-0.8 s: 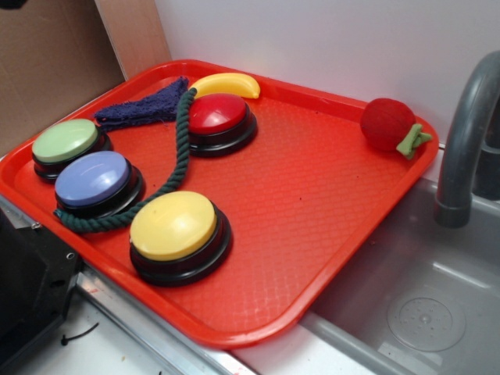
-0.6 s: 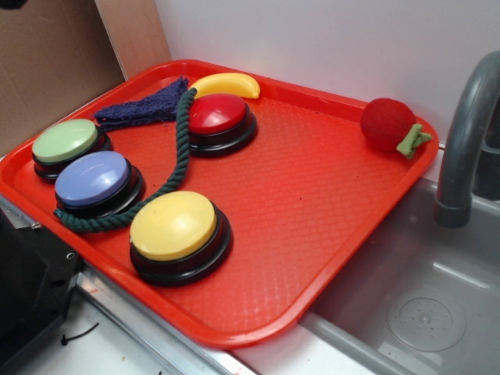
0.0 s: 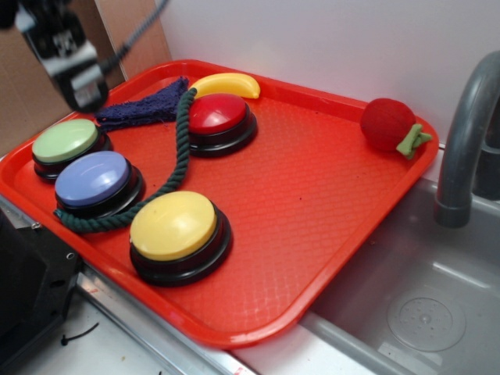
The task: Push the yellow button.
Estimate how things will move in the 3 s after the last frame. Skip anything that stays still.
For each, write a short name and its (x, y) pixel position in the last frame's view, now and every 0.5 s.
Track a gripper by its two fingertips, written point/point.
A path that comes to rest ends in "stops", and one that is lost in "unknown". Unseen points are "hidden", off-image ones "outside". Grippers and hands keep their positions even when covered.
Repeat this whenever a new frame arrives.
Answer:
robot's right gripper: (68, 64)/(94, 96) (150, 160)/(166, 204) (178, 193)/(192, 236) (179, 199)/(195, 243) (167, 173)/(182, 217) (166, 123)/(188, 163) (154, 97)/(175, 133)

